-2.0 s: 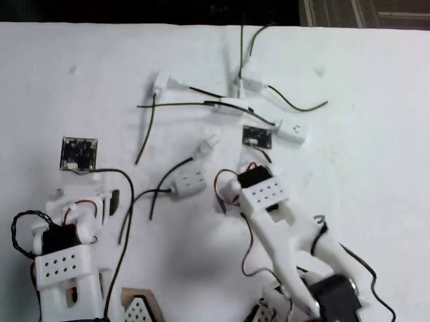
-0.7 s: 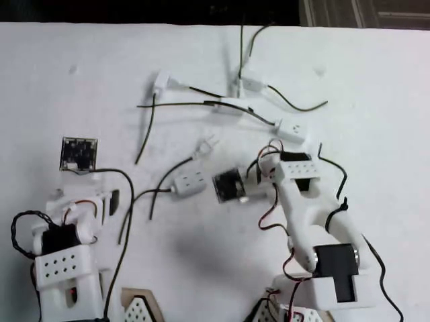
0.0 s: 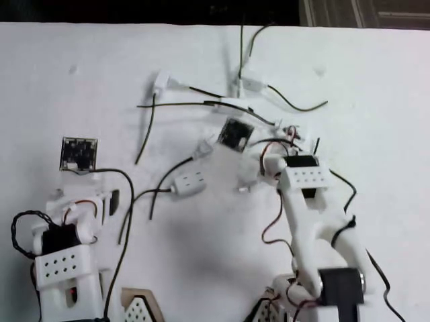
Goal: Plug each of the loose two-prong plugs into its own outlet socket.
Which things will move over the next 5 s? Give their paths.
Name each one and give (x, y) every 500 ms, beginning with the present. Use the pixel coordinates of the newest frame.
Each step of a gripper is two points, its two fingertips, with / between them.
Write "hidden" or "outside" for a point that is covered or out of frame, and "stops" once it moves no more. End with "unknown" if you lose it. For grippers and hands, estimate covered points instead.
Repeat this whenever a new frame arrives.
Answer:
white two-prong plug with black cord: (257, 186) (257, 184) (254, 184) (254, 186) (262, 193) (266, 200) (267, 208) (268, 213) (268, 213) (269, 214) (271, 215)
right gripper: (252, 187)/(263, 173) (255, 181)/(277, 180) (251, 180)/(272, 185) (248, 179)/(268, 189) (254, 184)/(272, 183) (257, 193)/(274, 186) (257, 203)/(274, 194) (260, 213)/(276, 203) (257, 213)/(275, 204) (256, 214)/(274, 204) (259, 215)/(274, 207)

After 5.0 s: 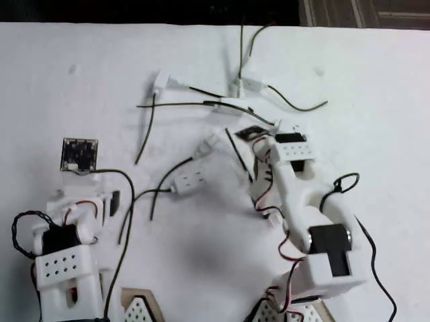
white two-prong plug with black cord: (271, 215) (269, 217) (263, 219) hidden hidden hidden hidden hidden hidden hidden hidden
left gripper: (85, 195)/(108, 197) (85, 195)/(108, 197) (87, 192)/(111, 194) (104, 175)/(130, 178) (133, 157)/(158, 164) (152, 178)/(171, 196) (146, 187)/(162, 207) (104, 180)/(120, 185) (79, 177)/(90, 175) stops
right gripper: (259, 215)/(274, 207) (258, 217)/(272, 209) (253, 217)/(266, 209) (244, 204)/(256, 195) (215, 206)/(227, 197) (186, 214)/(198, 203) (173, 210)/(185, 199) (186, 187)/(197, 179) (191, 172)/(203, 167) stops

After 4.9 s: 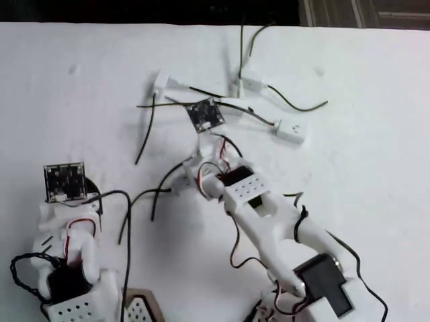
white outlet socket with black cord: (189, 183) hidden hidden hidden hidden hidden hidden (189, 186) (189, 187) (189, 190) (189, 193)
left gripper: (79, 178)/(87, 177) (84, 168)/(95, 167) (88, 157)/(104, 156) (106, 154)/(124, 159) (164, 179)/(179, 206) (163, 189)/(184, 210) (139, 186)/(151, 196) (125, 184)/(132, 187) stops
right gripper: (191, 173)/(202, 168) (185, 181)/(196, 175) (179, 190)/(191, 182) (172, 200)/(184, 191) (165, 217)/(177, 206) (171, 213)/(183, 203) (184, 187)/(195, 180) (190, 167)/(202, 162) (189, 161)/(201, 157) (190, 168)/(201, 163) (191, 174)/(201, 169)

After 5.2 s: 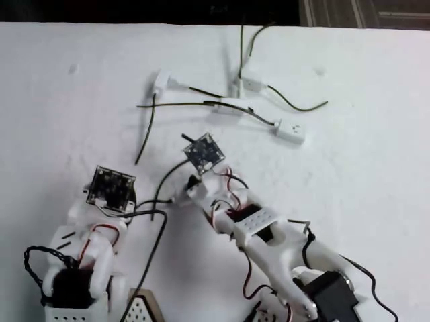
right gripper: (191, 176)/(202, 171) (190, 179)/(201, 173) (190, 183)/(200, 176) (187, 179)/(197, 172) (176, 154)/(187, 148) (173, 143)/(184, 138) (179, 154)/(191, 150) (186, 165)/(198, 161) stops

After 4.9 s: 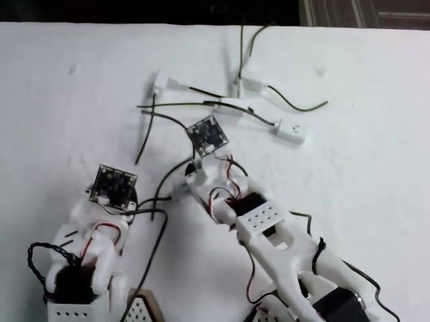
white two-prong plug with black cord: (193, 174) (193, 174) (192, 182) (188, 192) (188, 192) (190, 189) (190, 189) (190, 189) (192, 188) stops
left gripper: (126, 184)/(133, 187) (126, 184)/(133, 187) (126, 184)/(133, 187) (126, 184)/(133, 187) (119, 180)/(130, 182) (102, 174)/(127, 180) (105, 185)/(150, 206) (146, 185)/(179, 219) (155, 187)/(182, 217) (165, 189)/(186, 214) (172, 190)/(189, 212)
right gripper: (188, 165)/(200, 162) (188, 164)/(200, 162) (190, 175)/(201, 171) (190, 188)/(200, 180) (192, 190)/(203, 181) (208, 189)/(221, 181) (237, 180)/(252, 175) (243, 186)/(260, 182) (247, 185)/(264, 182) (251, 185)/(268, 181) (254, 184)/(271, 181)

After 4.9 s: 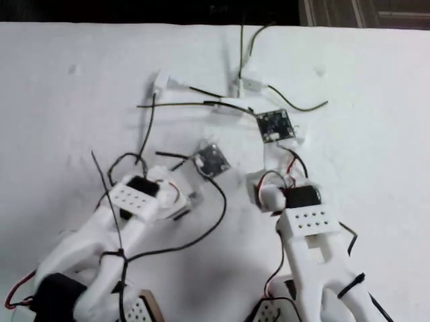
white two-prong plug with black cord: (194, 187) (194, 186) (192, 187) hidden (174, 146) (174, 146) (166, 121) hidden hidden hidden (169, 113)
white outlet socket with black cord: (186, 199) (186, 198) (185, 198) hidden (182, 160) (182, 160) (175, 134) (177, 129) stops
left gripper: (172, 191)/(189, 211) (171, 190)/(191, 214) (172, 191)/(191, 215) (168, 191)/(181, 205) (161, 170)/(183, 198) (163, 170)/(183, 192) (161, 139)/(179, 156) (165, 115)/(185, 129) (162, 100)/(179, 112) (146, 97)/(158, 112) (133, 101)/(142, 117)
right gripper: (254, 184)/(271, 181) (254, 184)/(271, 181) (254, 184)/(271, 181) (254, 184)/(271, 181) (254, 184)/(271, 181) (254, 184)/(271, 181) (254, 184)/(271, 181) (285, 173)/(303, 172) (299, 162)/(317, 162) (285, 154)/(304, 148) (278, 145)/(296, 135)

